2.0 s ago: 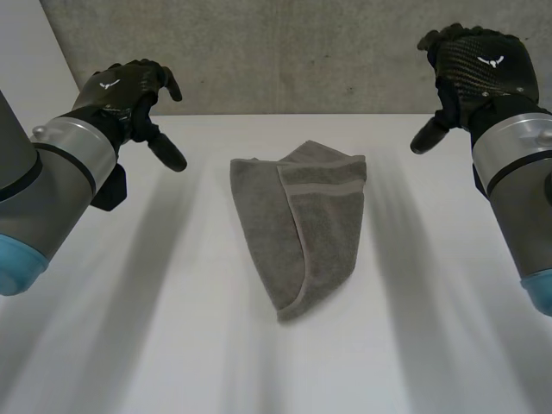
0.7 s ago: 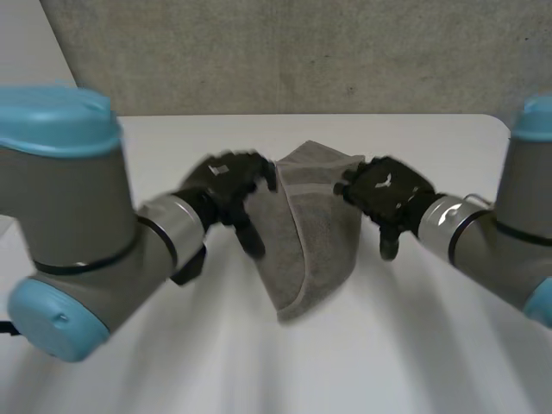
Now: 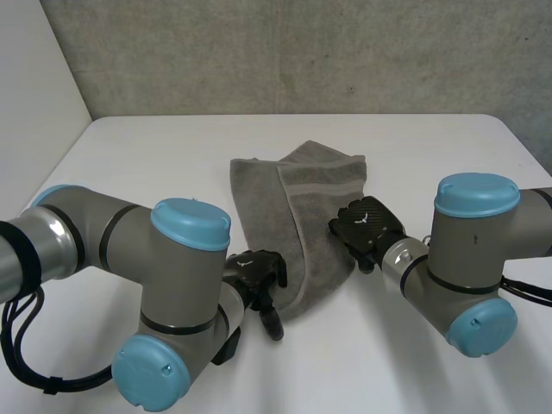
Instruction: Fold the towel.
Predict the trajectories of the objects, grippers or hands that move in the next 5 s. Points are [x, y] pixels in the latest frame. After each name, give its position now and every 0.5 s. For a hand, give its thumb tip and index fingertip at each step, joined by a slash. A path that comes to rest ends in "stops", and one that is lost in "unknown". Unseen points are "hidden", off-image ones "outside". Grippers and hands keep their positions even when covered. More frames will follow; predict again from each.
grey towel: [300, 220] [300, 220] [300, 219] [298, 216] [321, 164] [338, 235] [338, 245] [342, 247] [329, 224] [282, 227] [246, 229]
left hand: [278, 336]/[283, 285] [290, 322]/[294, 282] [282, 306]/[287, 284] [269, 312]/[275, 292] [201, 181]/[210, 176] [274, 304]/[279, 238] [324, 296]/[310, 240] [310, 283]/[310, 260] [261, 211]/[262, 188] [221, 211]/[231, 186] [192, 228]/[208, 195]
right hand: [366, 270]/[332, 228] [361, 259]/[327, 213] [342, 234]/[308, 192] [307, 220]/[274, 193] [386, 71]/[366, 45] [361, 155]/[346, 129] [356, 182]/[339, 155] [350, 187]/[335, 160] [361, 154]/[344, 121] [332, 197]/[306, 160] [313, 241]/[280, 199]

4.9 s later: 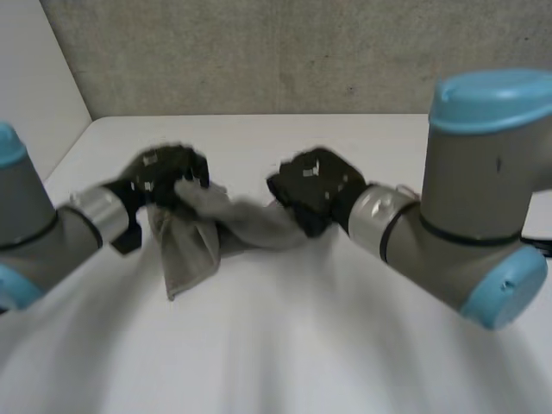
grey towel: [243, 229] [257, 229] [261, 231] [263, 231] [265, 231] [260, 231] [245, 235] [237, 239] [240, 240] [242, 242] [245, 242]
left hand: [189, 211]/[205, 185] [204, 293]/[220, 239] [196, 301]/[214, 241] [177, 295]/[196, 245] [173, 283]/[188, 253] [147, 259]/[156, 240] [99, 226]/[101, 208] [78, 215]/[79, 197] [80, 217]/[82, 199] [83, 219]/[84, 200] [86, 221]/[88, 202]
right hand: [309, 232]/[275, 191] [331, 278]/[298, 231] [387, 253]/[371, 217] [388, 259]/[372, 222] [390, 260]/[375, 225] [381, 269]/[364, 234] [370, 272]/[339, 223] [359, 259]/[315, 200] [318, 253]/[283, 215] [294, 250]/[266, 228] [334, 260]/[307, 236]

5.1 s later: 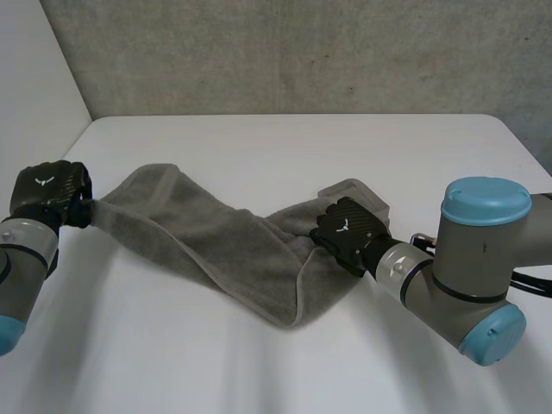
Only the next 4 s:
grey towel: [246, 242] [248, 242] [272, 168] [263, 119] [254, 69] [259, 187] [289, 190] [292, 201] [294, 210]
left hand: [87, 222]/[89, 203] [91, 223]/[93, 204] [28, 79]/[28, 56] outside outside [116, 182]/[119, 171] [73, 185]/[80, 172] [107, 176]/[111, 164] [134, 168]/[135, 157]
right hand: [342, 262]/[315, 237] [341, 260]/[314, 233] [511, 47]/[492, 12] outside outside [408, 209]/[385, 183] [526, 158]/[511, 133] [493, 175]/[478, 149] [466, 189]/[453, 161]

